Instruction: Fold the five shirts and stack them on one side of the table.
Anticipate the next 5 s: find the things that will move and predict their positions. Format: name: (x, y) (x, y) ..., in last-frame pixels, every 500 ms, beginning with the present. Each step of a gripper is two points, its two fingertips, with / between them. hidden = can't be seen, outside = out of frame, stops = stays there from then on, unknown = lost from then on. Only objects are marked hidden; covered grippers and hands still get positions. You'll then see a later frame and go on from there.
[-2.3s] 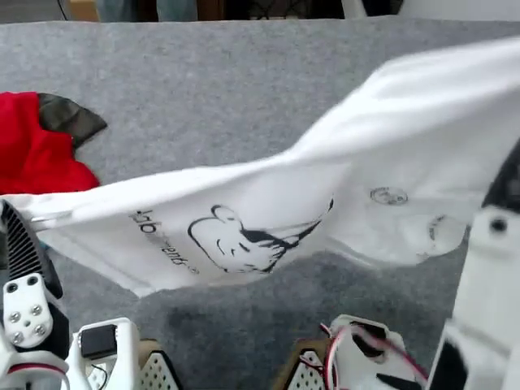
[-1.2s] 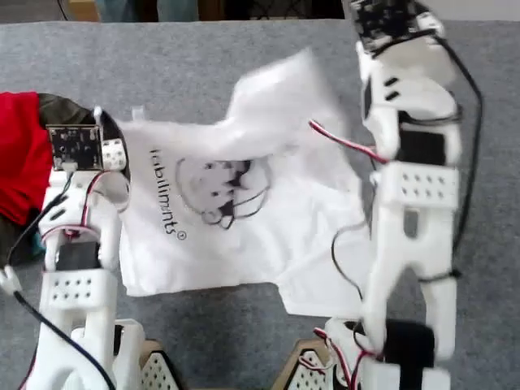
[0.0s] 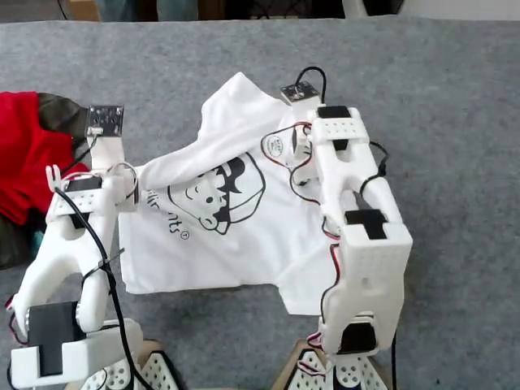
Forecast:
white printed T-shirt: (250, 208) (252, 223) (260, 251) (255, 257) (250, 263) (246, 270) (250, 281) (250, 287) stops
left gripper: (128, 198)/(120, 199) (128, 225)/(120, 225) (121, 248)/(114, 245) (99, 257)/(92, 255) (78, 266)/(71, 264) (64, 273)/(57, 270) (77, 268)/(70, 266) (70, 273)/(63, 271) stops
right gripper: (310, 164)/(327, 157) (331, 229)/(340, 226) (372, 277)/(380, 275) (341, 254)/(351, 251) (311, 231)/(322, 226) (295, 216)/(307, 211) (333, 234)/(343, 232) (347, 241)/(370, 238) (292, 197)/(313, 188) (274, 203)/(293, 193) (270, 205)/(289, 195)

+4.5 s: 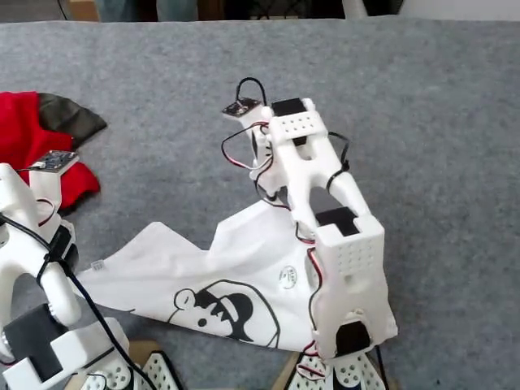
white printed T-shirt: (250, 287) (250, 287) (250, 287) (250, 287) (250, 287) (251, 280) (252, 272) (246, 177) (265, 177) (290, 198) (314, 202)
left gripper: (70, 274)/(63, 271) (70, 274)/(63, 271) (70, 274)/(63, 271) (70, 274)/(63, 271) (70, 274)/(63, 271) (73, 262)/(66, 260) (76, 248)/(70, 245) (64, 109)/(54, 107) (58, 134)/(46, 134) (52, 196)/(39, 198) (29, 205)/(15, 208)
right gripper: (274, 203)/(293, 193) (270, 205)/(289, 195) (266, 206)/(285, 196) (262, 208)/(280, 197) (264, 208)/(274, 202) (275, 198)/(284, 193) (289, 184)/(297, 180) (377, 72)/(390, 70) (435, 32)/(453, 30) (483, 11)/(505, 9) outside

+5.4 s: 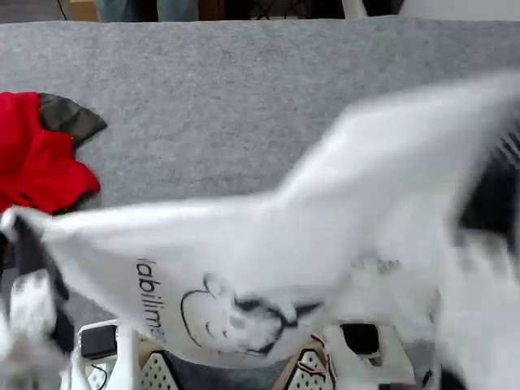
white printed T-shirt: (307, 237) (277, 196) (247, 155) (244, 185) (245, 203) (245, 206) (243, 207) stops
left gripper: (18, 215)/(4, 219) (55, 144)/(43, 145) (92, 73)/(82, 71) (113, 133)/(105, 133) (118, 205)/(111, 205) (121, 233)/(113, 232) (124, 247)/(115, 245) (116, 253)/(101, 250) (107, 236)/(86, 232) (122, 201)/(103, 200) (127, 198)/(112, 197)
right gripper: (518, 102)/(518, 97) (445, 63)/(450, 59) (372, 24)/(380, 21) (356, 84)/(364, 81) (349, 178)/(357, 174) (351, 242)/(359, 237) (352, 258)/(360, 253) (352, 259)/(364, 251) (336, 254)/(353, 241) (295, 248)/(312, 234) (292, 260)/(307, 248)

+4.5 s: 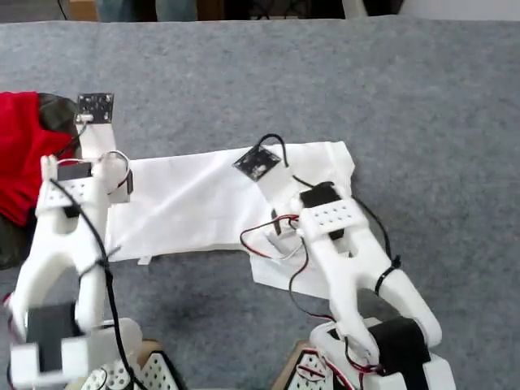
left gripper: (123, 199)/(104, 197) (128, 198)/(113, 197) (130, 195)/(117, 194) (128, 194)/(116, 193) (123, 192)/(111, 191) (111, 174)/(99, 174) (114, 182)/(102, 183) (100, 190)/(89, 191) (94, 208)/(82, 208) (99, 222)/(88, 222) (102, 228)/(92, 228)
right gripper: (292, 248)/(309, 234) (292, 261)/(307, 249) (312, 230)/(325, 220) (337, 180)/(349, 172) (343, 163)/(354, 157) (351, 147)/(361, 142) (345, 161)/(356, 155) (347, 149)/(358, 142) (332, 175)/(343, 165) (309, 252)/(320, 233) (299, 297)/(308, 277)

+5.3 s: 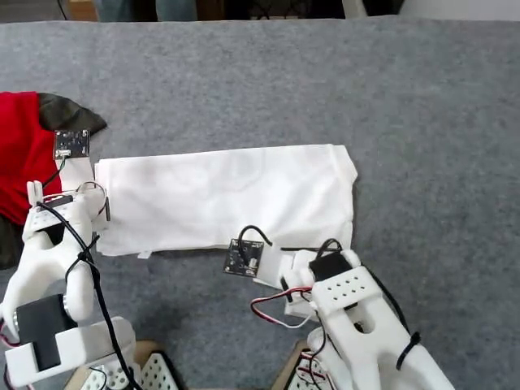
white printed T-shirt: (240, 210) (238, 208) (232, 203) (226, 199) stops
left gripper: (102, 228)/(92, 228) (102, 228)/(92, 228) (102, 228)/(92, 228) (102, 228)/(92, 228) (102, 228)/(92, 228) (102, 228)/(92, 228) (102, 228)/(92, 228) (102, 228)/(92, 228) (102, 228)/(92, 228) (94, 215)/(81, 217) (103, 214)/(72, 219)
right gripper: (301, 301)/(306, 284) (300, 276)/(304, 268) (297, 236)/(301, 229) (291, 202)/(294, 194) (288, 185)/(291, 172) (302, 180)/(308, 162) (322, 186)/(333, 173) (303, 185)/(315, 173) (274, 182)/(287, 171) (299, 174)/(312, 162) (359, 187)/(370, 175)

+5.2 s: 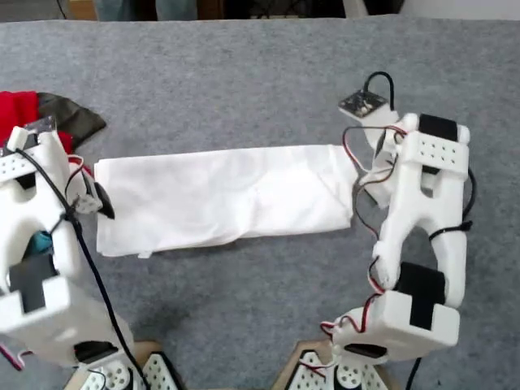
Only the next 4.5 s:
white printed T-shirt: (223, 197) (223, 198) (225, 197) (240, 193) (259, 189) (278, 185) (287, 184) stops
left gripper: (113, 219)/(71, 225) (109, 223)/(84, 227) (112, 216)/(102, 218) (151, 185)/(143, 187) (225, 185)/(218, 185) (299, 185)/(293, 182) (336, 189)/(329, 186) (349, 173)/(326, 168) (230, 126)/(209, 123) (180, 163)/(163, 161)
right gripper: (382, 199)/(392, 188) (381, 197)/(391, 186) (382, 157)/(394, 148) (410, 85)/(425, 80) outside outside outside outside (384, 118)/(401, 110) (334, 150)/(349, 140)

